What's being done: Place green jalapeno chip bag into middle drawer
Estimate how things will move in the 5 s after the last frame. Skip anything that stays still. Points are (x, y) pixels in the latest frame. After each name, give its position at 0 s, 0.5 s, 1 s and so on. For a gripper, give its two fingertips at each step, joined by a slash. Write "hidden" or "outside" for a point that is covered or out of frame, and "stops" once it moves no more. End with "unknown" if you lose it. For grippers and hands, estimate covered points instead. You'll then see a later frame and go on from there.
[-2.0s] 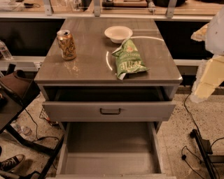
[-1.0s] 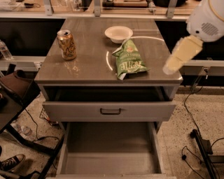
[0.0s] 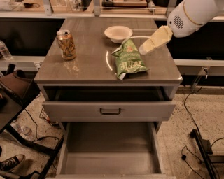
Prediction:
green jalapeno chip bag: (129, 59) (129, 59) (129, 59) (129, 59) (126, 61) (124, 60) (123, 59) (140, 60) (165, 71) (182, 89) (210, 112)
robot gripper: (141, 51)/(154, 40) (135, 53)/(147, 41) (118, 56)/(128, 43) (113, 62)/(123, 47) (116, 64)/(121, 53) (118, 63)/(121, 57) (119, 62)/(121, 58) (137, 63)/(139, 59) (163, 72)/(165, 67) (179, 89)/(181, 83) (207, 112)/(209, 106)

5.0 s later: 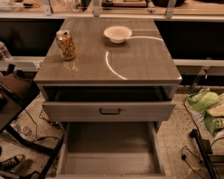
green jalapeno chip bag: (210, 112) (208, 114) (206, 121) (189, 142) (168, 158) (151, 161) (133, 160) (123, 155) (119, 154) (117, 148) (119, 142)
robot gripper: (207, 112)/(209, 106) (205, 114)/(207, 109) (203, 121)/(205, 116) (186, 142)/(188, 136) (166, 159)/(168, 154) (149, 163)/(150, 157) (132, 162)/(133, 157) (122, 157)/(123, 152) (118, 155)/(119, 150) (115, 149)/(117, 144) (116, 141)/(118, 137)

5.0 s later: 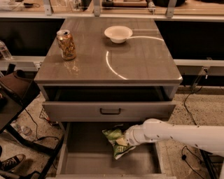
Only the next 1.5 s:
robot gripper: (116, 141)/(118, 137) (116, 141)/(118, 137) (114, 144)/(117, 135) (112, 146)/(116, 133)

